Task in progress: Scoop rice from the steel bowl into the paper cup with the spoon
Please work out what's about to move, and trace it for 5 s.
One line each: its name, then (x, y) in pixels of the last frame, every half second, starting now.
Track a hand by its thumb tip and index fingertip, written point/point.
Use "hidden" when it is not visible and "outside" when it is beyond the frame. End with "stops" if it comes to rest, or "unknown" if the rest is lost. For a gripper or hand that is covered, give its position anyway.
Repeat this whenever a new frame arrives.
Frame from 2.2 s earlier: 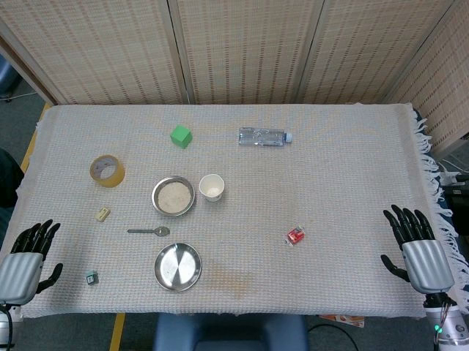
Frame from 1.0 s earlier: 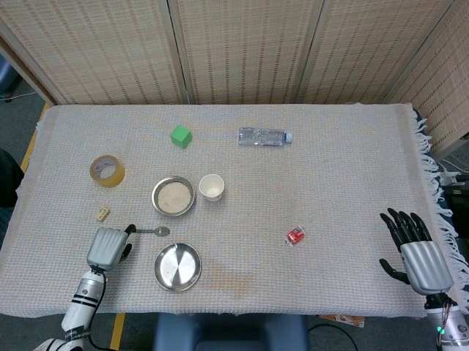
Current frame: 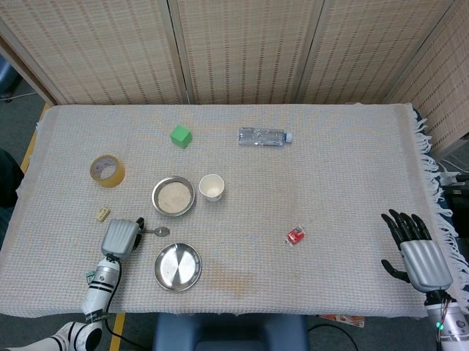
small metal spoon: (149, 231) (149, 233) (147, 234) (145, 221) (145, 200) (149, 192) (153, 190) (159, 193) (161, 195) stops
left robot hand: (139, 235)/(141, 226) (139, 235)/(141, 226) (138, 235)/(140, 227) (134, 221)/(137, 212) (133, 199)/(136, 189) (143, 191)/(145, 181) (152, 191)/(155, 182) (158, 193)/(161, 185) (159, 195)/(163, 187) (158, 196)/(162, 188) (153, 196)/(156, 186)
right robot hand: (383, 261)/(383, 215) (384, 262)/(383, 216) (383, 262)/(383, 216) (382, 264)/(381, 217) (382, 266)/(380, 219) (380, 268)/(378, 222) (379, 271)/(375, 225) stops

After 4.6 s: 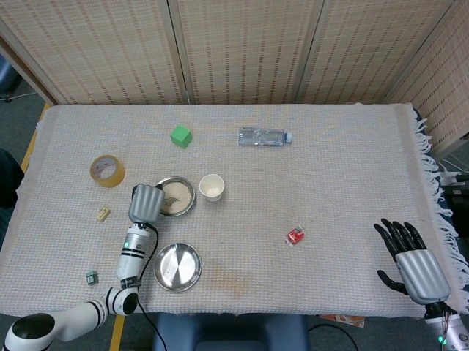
small metal spoon: (160, 197) (160, 198) (156, 196) (160, 189) (172, 181) (183, 178) (189, 177) (191, 177) (197, 179) stops
left robot hand: (157, 197)/(160, 188) (151, 196)/(155, 186) (146, 193)/(149, 182) (149, 186)/(153, 175) (161, 178)/(165, 167) (174, 174)/(177, 163) (182, 173)/(186, 163) (189, 174)/(193, 165) (198, 177)/(202, 170) (204, 181)/(209, 174) (202, 179)/(207, 172)
right robot hand: (379, 271)/(375, 224) (379, 271)/(375, 224) (378, 272)/(374, 225) (379, 272)/(375, 225) (381, 270)/(378, 223) (383, 267)/(381, 220) (385, 267)/(383, 219) (385, 270)/(383, 223) stops

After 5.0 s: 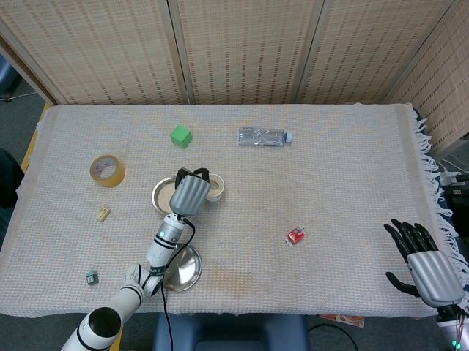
small metal spoon: (201, 179) (200, 179) (201, 181) (201, 181) (199, 179) (197, 174) (194, 166) (187, 189) (174, 237) (171, 266) (180, 267)
left robot hand: (202, 179)/(207, 172) (202, 179)/(207, 172) (202, 181)/(207, 174) (203, 181)/(209, 175) (202, 180)/(208, 174) (199, 175)/(205, 169) (194, 168)/(200, 161) (181, 187)/(186, 179) (167, 233)/(172, 223) (165, 261)/(171, 251) (172, 263)/(179, 254)
right robot hand: (388, 273)/(385, 225) (386, 274)/(384, 226) (386, 275)/(383, 227) (385, 276)/(382, 227) (384, 276)/(381, 228) (383, 277)/(379, 229) (382, 280)/(377, 232) (380, 282)/(373, 234) (377, 284)/(369, 237) stops

